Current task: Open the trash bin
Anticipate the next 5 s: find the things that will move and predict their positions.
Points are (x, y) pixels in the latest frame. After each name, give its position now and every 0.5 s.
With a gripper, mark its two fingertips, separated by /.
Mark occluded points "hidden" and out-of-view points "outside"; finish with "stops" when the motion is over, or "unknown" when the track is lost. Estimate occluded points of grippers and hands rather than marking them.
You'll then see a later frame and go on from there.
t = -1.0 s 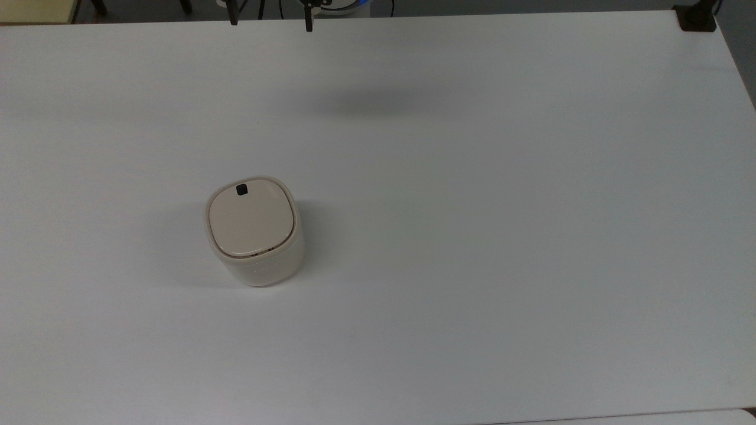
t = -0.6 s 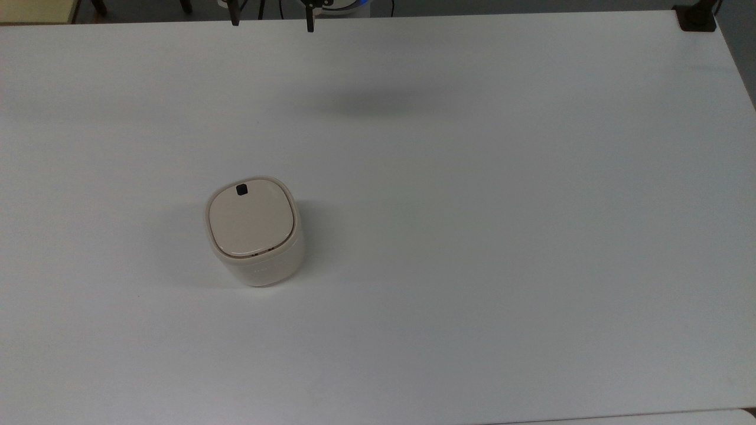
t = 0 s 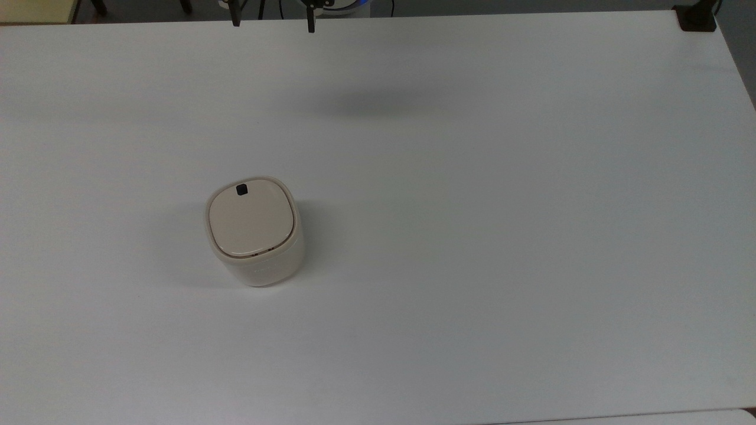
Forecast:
gripper: (243, 27)/(309, 33) (242, 31)/(308, 35) (236, 57)/(299, 56) (234, 124)/(248, 126) (241, 168)/(241, 168) (237, 183)/(238, 183) (239, 203)/(239, 204) (235, 203)/(236, 203) (221, 147)/(222, 148) (247, 60)/(281, 73) (275, 21)/(334, 39)

